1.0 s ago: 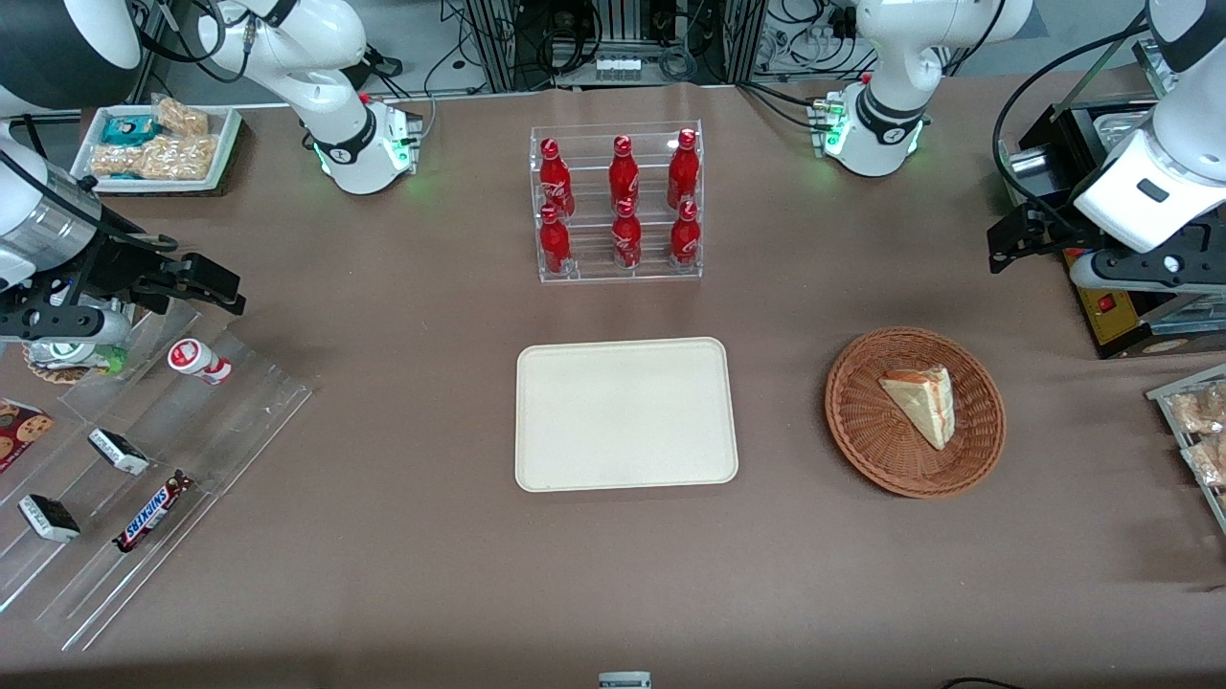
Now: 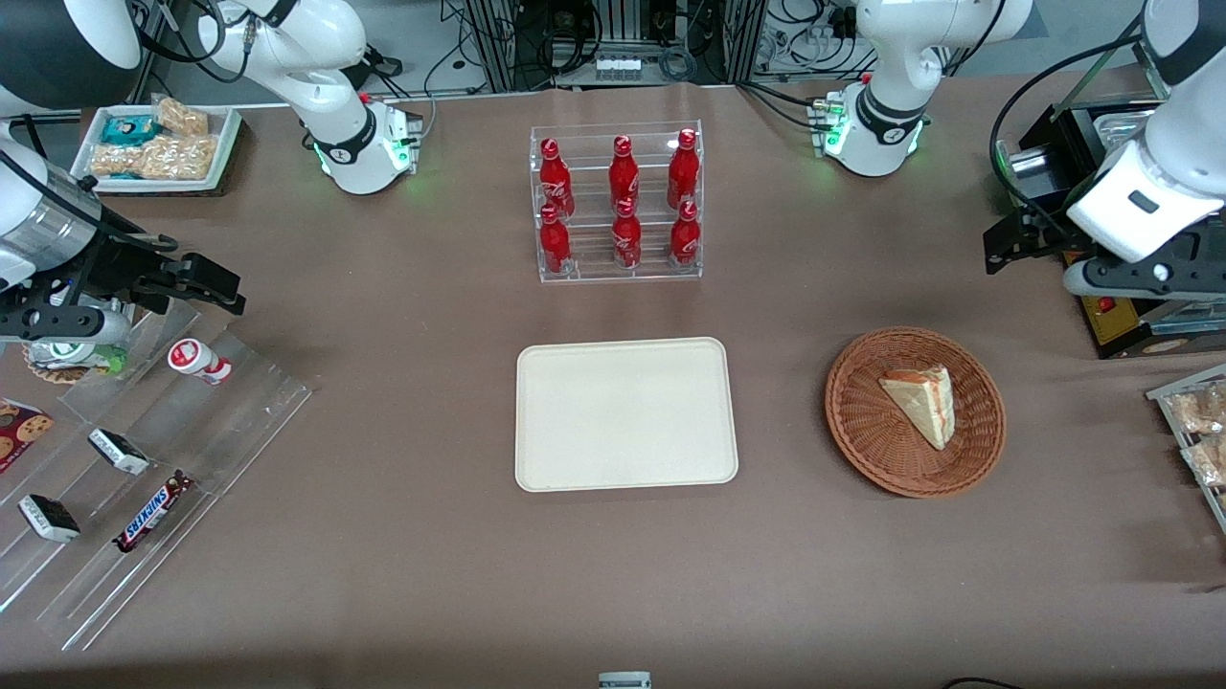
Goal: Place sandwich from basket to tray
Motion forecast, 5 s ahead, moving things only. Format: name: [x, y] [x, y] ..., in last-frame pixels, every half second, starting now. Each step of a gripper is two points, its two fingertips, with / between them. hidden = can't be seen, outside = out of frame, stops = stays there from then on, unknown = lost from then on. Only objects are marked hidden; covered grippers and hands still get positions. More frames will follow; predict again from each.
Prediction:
wrapped triangular sandwich: [923, 404] [923, 404] [923, 404] [918, 405] [881, 415] [844, 425] [775, 436] [660, 433] [623, 421] stops
gripper: [992, 268]/[1071, 271] [947, 334]/[1014, 337] [913, 377]/[969, 374] [918, 403]/[957, 371] [912, 399]/[936, 374] [919, 406]/[926, 399] [768, 412]/[776, 408] [638, 407]/[646, 406] [624, 398]/[632, 397] [612, 399]/[647, 393] [638, 372]/[697, 357]

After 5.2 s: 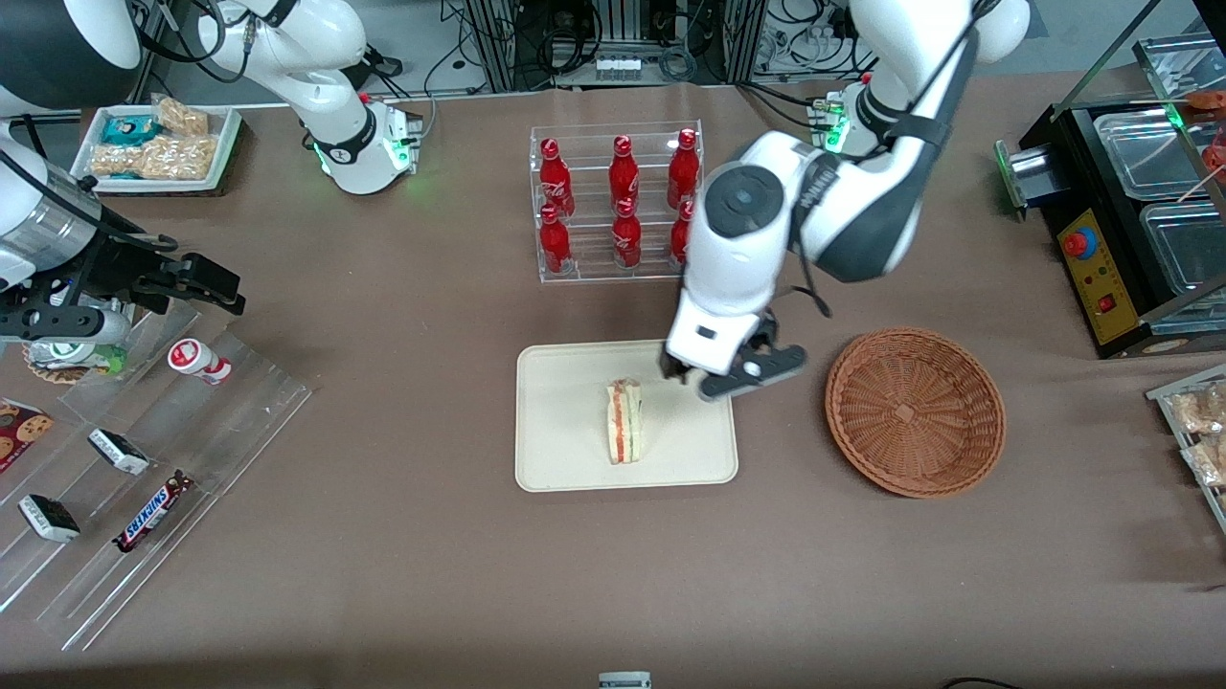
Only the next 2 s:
gripper: [684, 379]/[743, 358] [817, 393]/[878, 371] [944, 355]/[1012, 338] [1018, 294]/[1094, 293] [1029, 274]/[1110, 281]

